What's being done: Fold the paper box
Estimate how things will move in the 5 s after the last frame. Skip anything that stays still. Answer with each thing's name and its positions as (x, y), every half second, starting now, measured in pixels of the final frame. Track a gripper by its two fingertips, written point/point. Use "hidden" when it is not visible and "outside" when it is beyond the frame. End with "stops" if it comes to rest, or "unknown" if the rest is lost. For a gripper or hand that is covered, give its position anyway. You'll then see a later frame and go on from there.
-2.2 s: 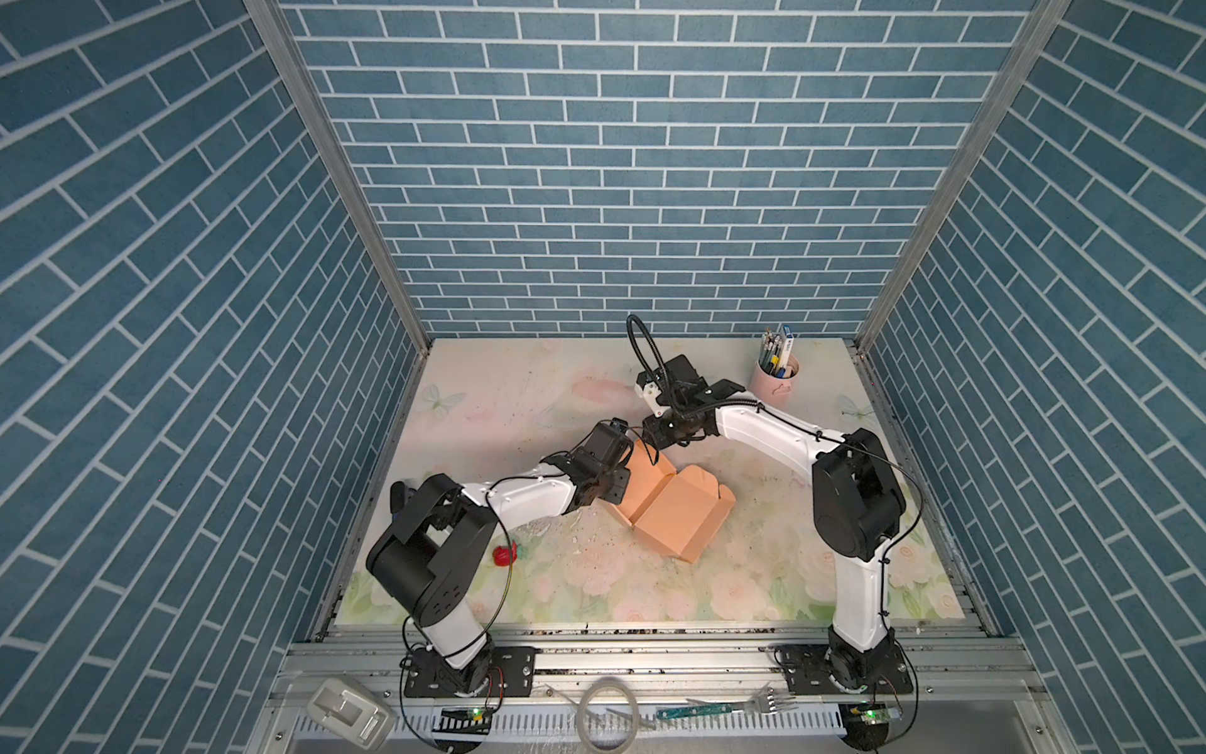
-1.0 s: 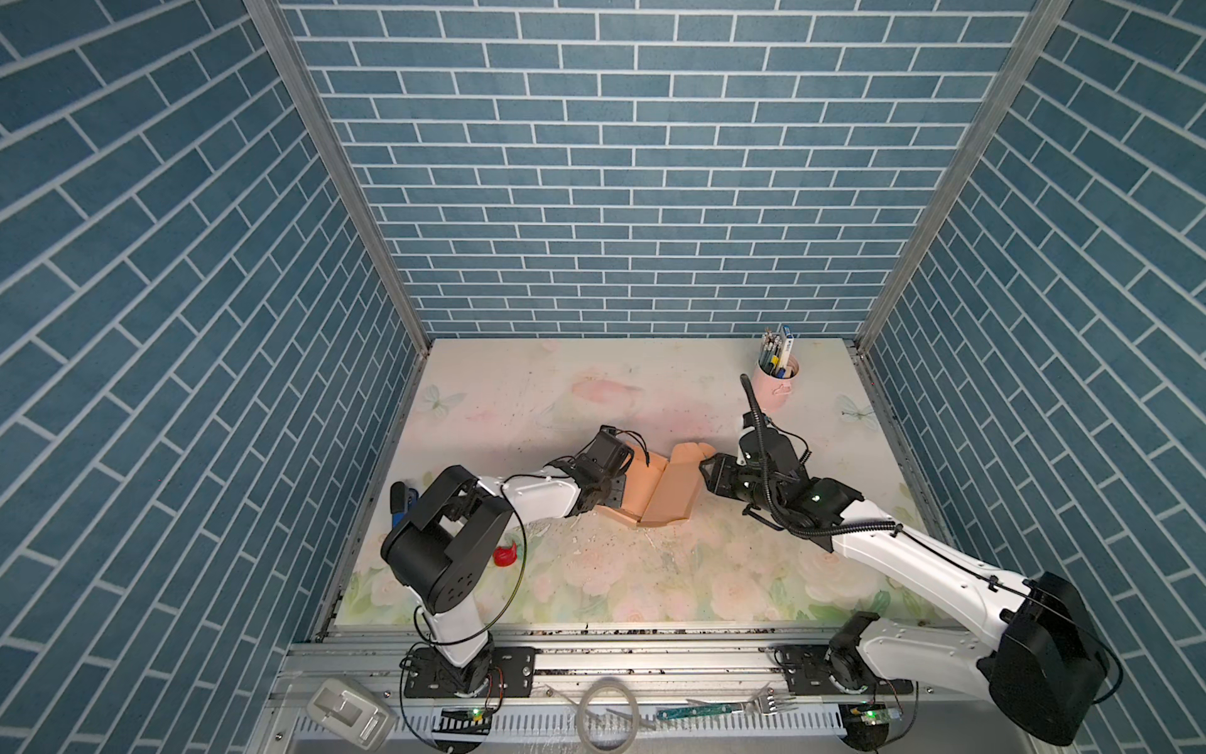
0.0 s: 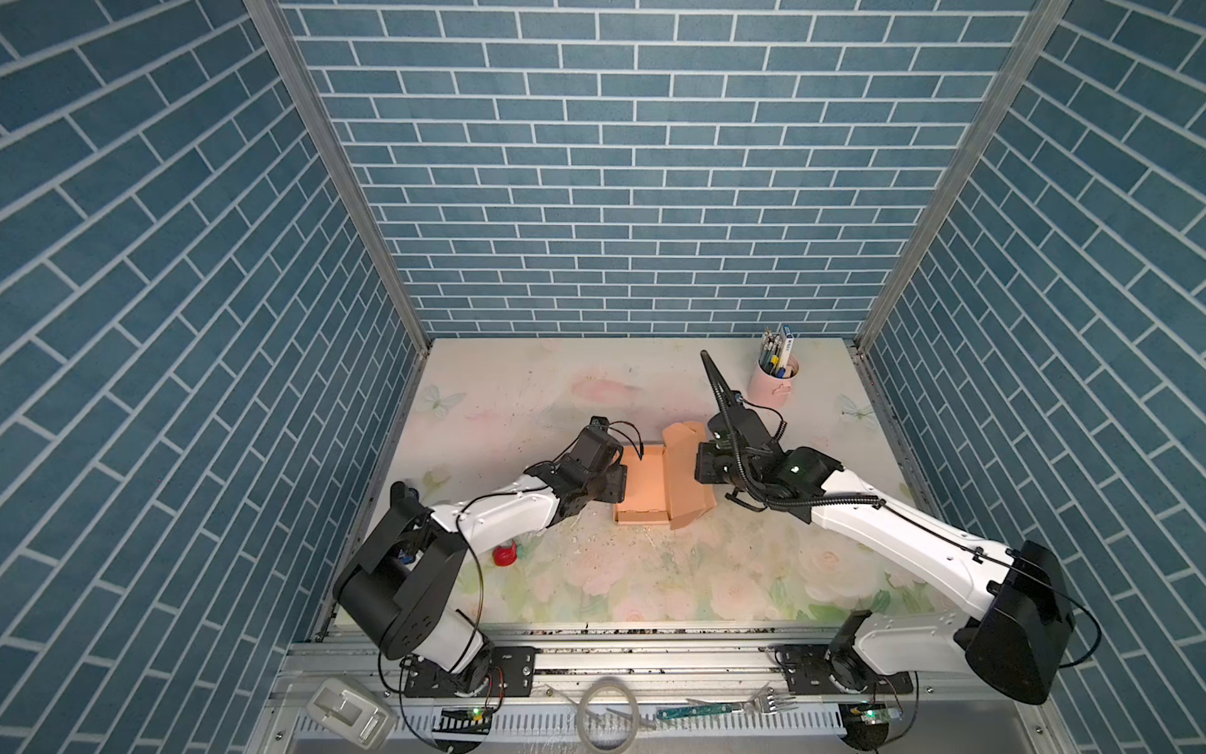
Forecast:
orange paper box: (665, 479) (675, 475) (678, 474) (675, 474) (673, 468) (673, 457) (675, 449) stops
robot's left gripper: (593, 473)/(622, 477) (598, 466)/(630, 471) (605, 462)/(635, 470) (622, 428)/(648, 440) (645, 427)/(654, 433) (647, 421)/(648, 421) (636, 423)/(636, 423) (633, 426)/(633, 426) stops
robot's right gripper: (704, 452)/(704, 452) (704, 425)/(704, 425) (685, 422)/(685, 422) (684, 422)/(684, 422) (683, 419)/(683, 419) (679, 412)/(679, 411) (691, 409)/(706, 396) (737, 430)/(758, 420) (726, 429)/(744, 420) (710, 427)/(726, 419) (706, 415)/(715, 410)

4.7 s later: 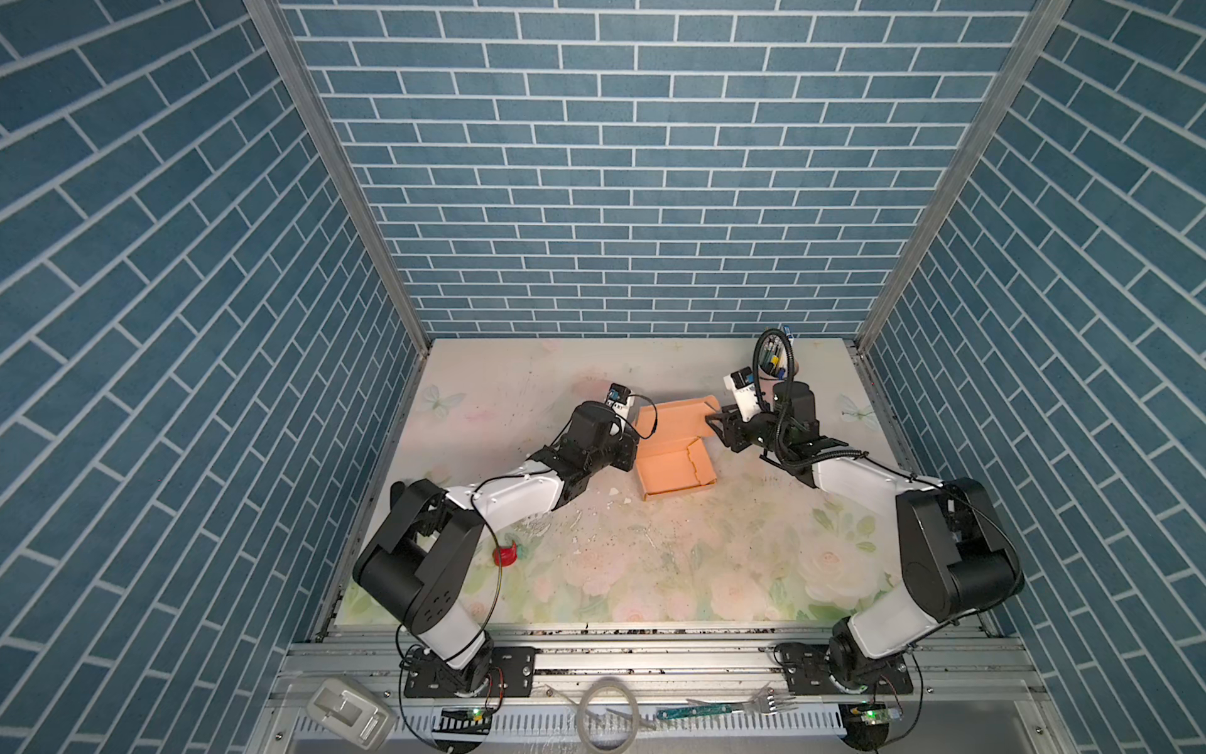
robot's left gripper: (634, 432)/(634, 432) (633, 433)/(633, 433) (633, 430)/(633, 430) (619, 424)/(642, 431) (570, 431)/(609, 431) (501, 510)/(548, 487) (485, 554)/(513, 513) (496, 577)/(510, 535) stops
robot's right gripper: (708, 418)/(722, 410) (707, 413)/(711, 411) (708, 411)/(708, 411) (712, 417)/(712, 417) (720, 426)/(720, 426) (721, 435)/(721, 435) stops

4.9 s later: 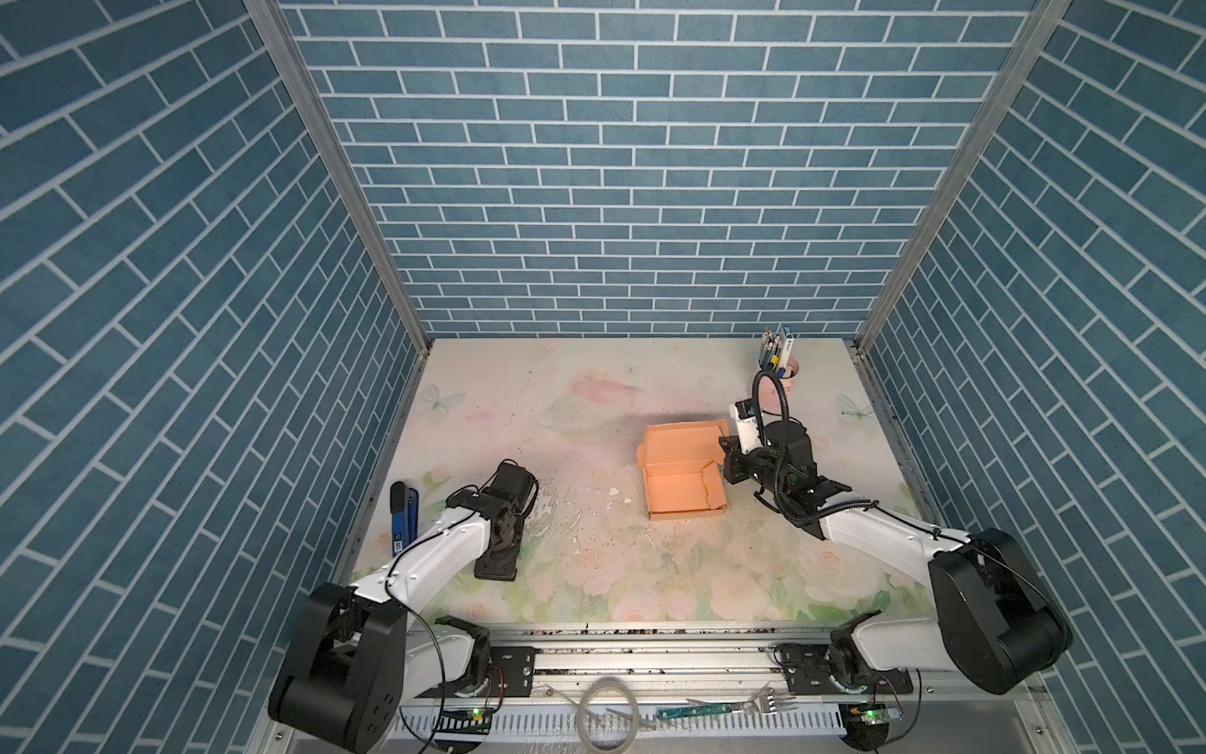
robot's left gripper: (502, 573)/(508, 541) (504, 567)/(509, 546) (524, 521)/(533, 505) (575, 481)/(590, 472) (644, 470)/(661, 471) (678, 471)/(695, 477) (679, 476)/(696, 484) (663, 475)/(693, 488) (639, 461)/(668, 471) (620, 455)/(643, 461) (646, 454)/(655, 457)

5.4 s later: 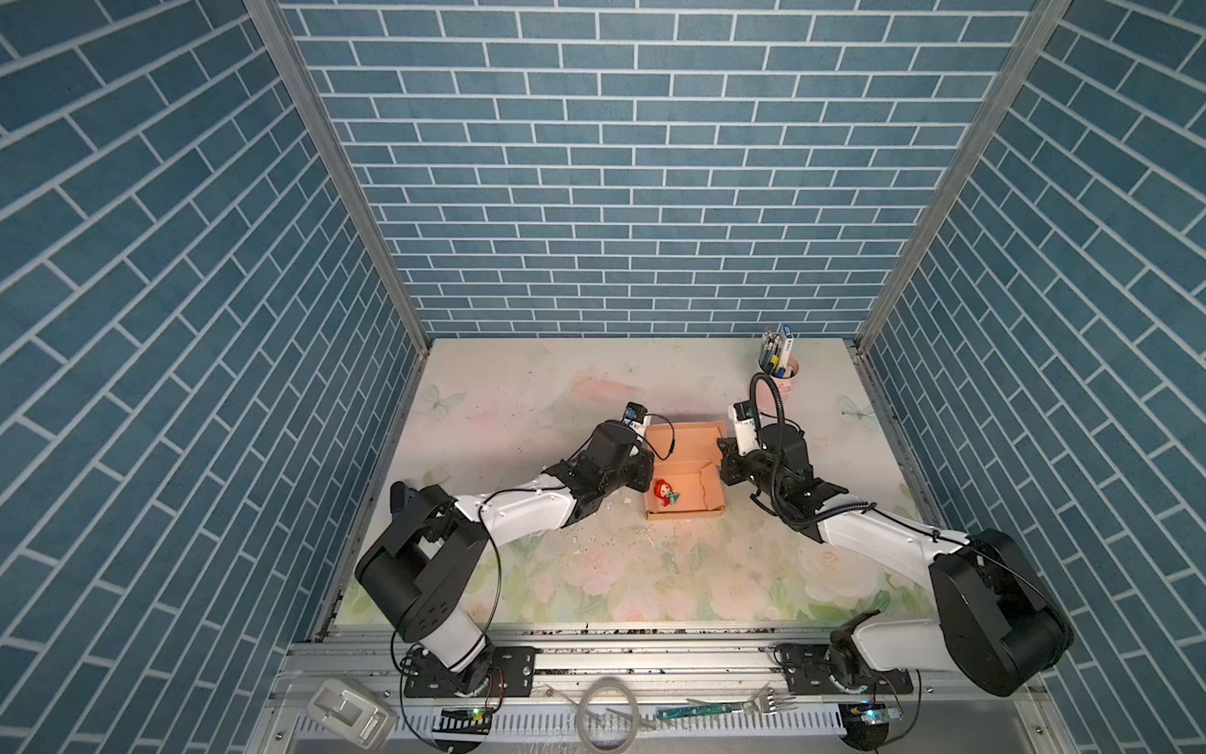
orange paper box: (684, 467) (683, 467) (680, 470) (676, 478) (676, 488) (676, 496) (676, 501) (674, 501) (671, 501) (668, 504) (665, 509)
robot's left gripper: (649, 454)/(653, 455) (651, 452)/(651, 452) (645, 453)/(645, 453) (639, 465)/(639, 465) (639, 480)/(640, 480) (628, 491)/(637, 496) (606, 496)/(615, 499) (615, 509)/(624, 512) (627, 506)/(636, 509) (607, 507)/(614, 509) (587, 494)/(598, 495)
robot's right gripper: (718, 442)/(718, 442) (719, 443)/(719, 443) (715, 442)/(715, 442) (710, 454)/(710, 454) (709, 461)/(709, 461) (708, 471)/(708, 471) (705, 473)/(705, 473) (704, 475)/(704, 475) (702, 476)/(702, 476) (698, 480)/(698, 480) (693, 484)/(693, 484)

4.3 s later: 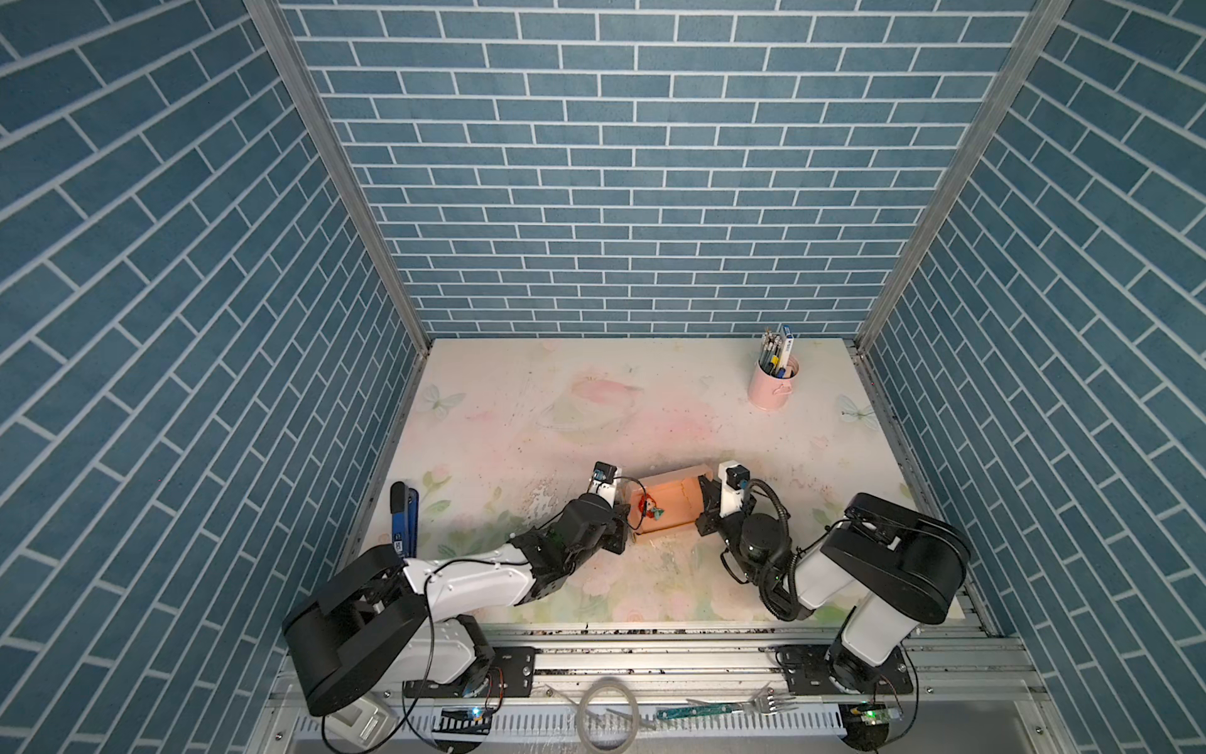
robot's left gripper: (620, 505)/(629, 508) (589, 503)/(598, 504) (585, 493)/(596, 494) (578, 488)/(593, 488) (571, 500)/(590, 499) (585, 509)/(604, 507) (594, 510)/(612, 507) (596, 512)/(614, 509) (597, 521)/(610, 518) (601, 526)/(614, 524) (610, 514)/(623, 511)
robot's right gripper: (701, 477)/(701, 477) (695, 483)/(695, 483) (689, 498)/(699, 494) (689, 505)/(708, 495) (705, 514)/(722, 505) (697, 477)/(714, 470) (684, 500)/(699, 493) (688, 508)/(701, 502) (719, 482)/(734, 480) (711, 499)/(725, 498) (701, 503)/(714, 502)

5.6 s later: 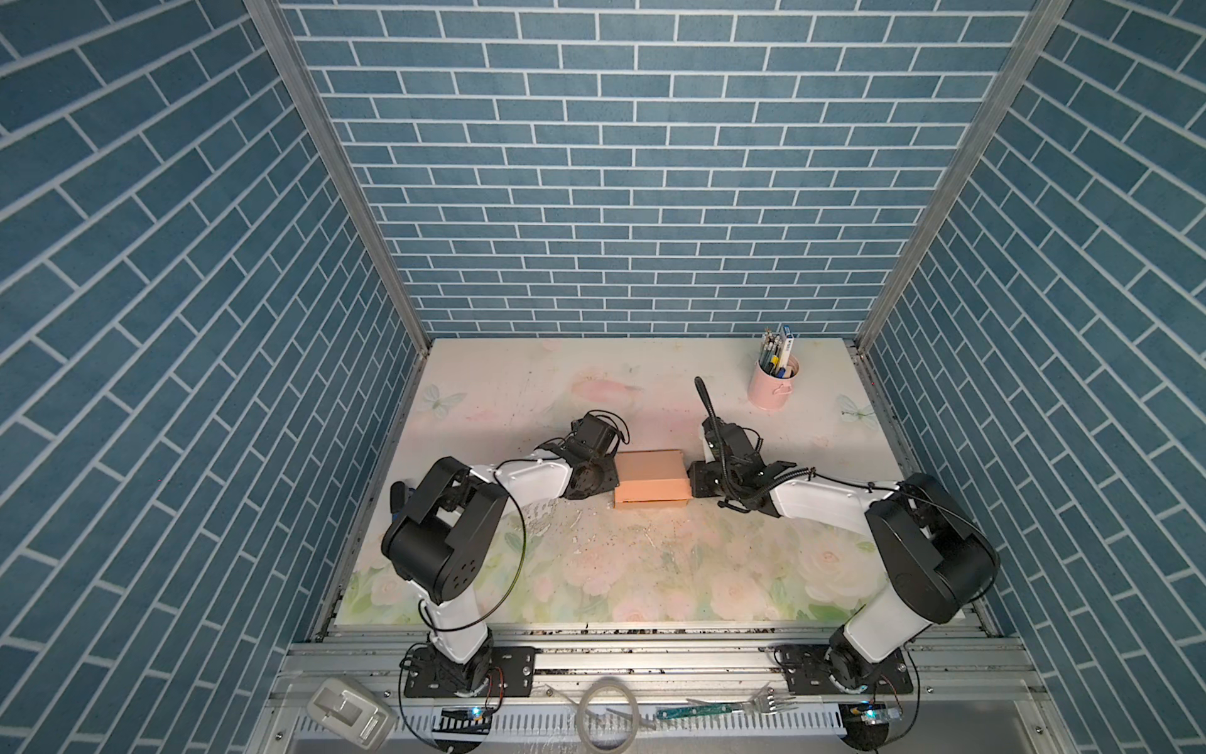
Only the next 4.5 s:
robot's left gripper: (597, 483)/(611, 479) (592, 467)/(608, 462) (574, 474)/(591, 469) (586, 471)/(603, 465) (606, 475)/(622, 469) (606, 475)/(622, 469) (605, 457)/(623, 452) (647, 448)/(666, 449) (651, 458)/(670, 460) (617, 469)/(638, 467)
robot's right gripper: (686, 476)/(698, 476) (685, 453)/(698, 454) (706, 461)/(720, 462) (696, 457)/(710, 458) (683, 465)/(696, 466) (686, 465)/(696, 465) (699, 458)/(711, 459) (715, 476)/(727, 477) (722, 471)/(733, 472) (711, 465)/(725, 465)

